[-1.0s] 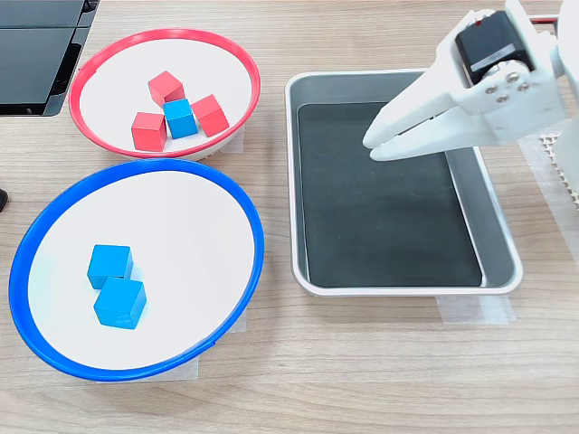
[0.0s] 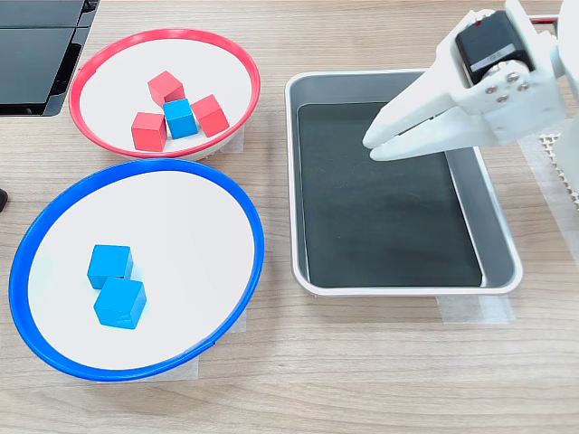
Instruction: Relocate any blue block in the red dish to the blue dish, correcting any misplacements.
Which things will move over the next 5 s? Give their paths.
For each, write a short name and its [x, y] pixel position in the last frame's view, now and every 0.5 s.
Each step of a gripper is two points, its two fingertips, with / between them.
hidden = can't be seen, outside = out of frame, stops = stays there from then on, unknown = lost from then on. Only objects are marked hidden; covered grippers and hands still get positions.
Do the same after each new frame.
gripper: [373, 162]/[373, 162] [373, 162]/[373, 162] [373, 162]/[373, 162] [349, 104]/[349, 104] [120, 20]/[120, 20] [213, 76]/[213, 76] [193, 64]/[193, 64] [181, 80]/[180, 96] [184, 97]/[185, 120] [182, 118]/[185, 141] [184, 116]/[186, 135]

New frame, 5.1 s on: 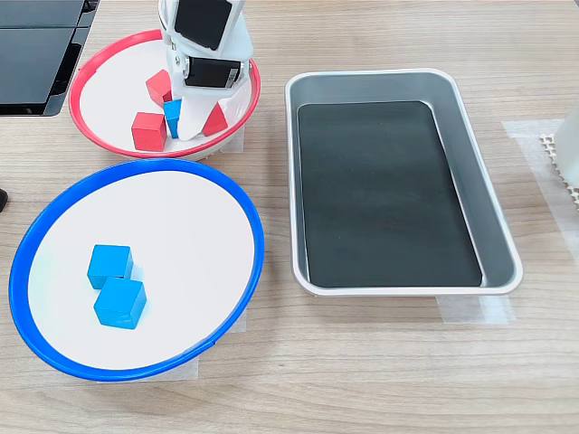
blue cube: [180, 118] [179, 113] [158, 80] [162, 147] [168, 224] [166, 262] [164, 270] stops
gripper: [185, 116]/[186, 132] [192, 118]/[192, 119] [170, 83]/[169, 84] [189, 149]/[188, 150] [183, 238]/[182, 239] [184, 252]/[176, 264] [168, 208]/[143, 238] [262, 113]/[262, 113] [369, 139]/[369, 138] [381, 155]/[381, 155] [382, 159]/[382, 159]

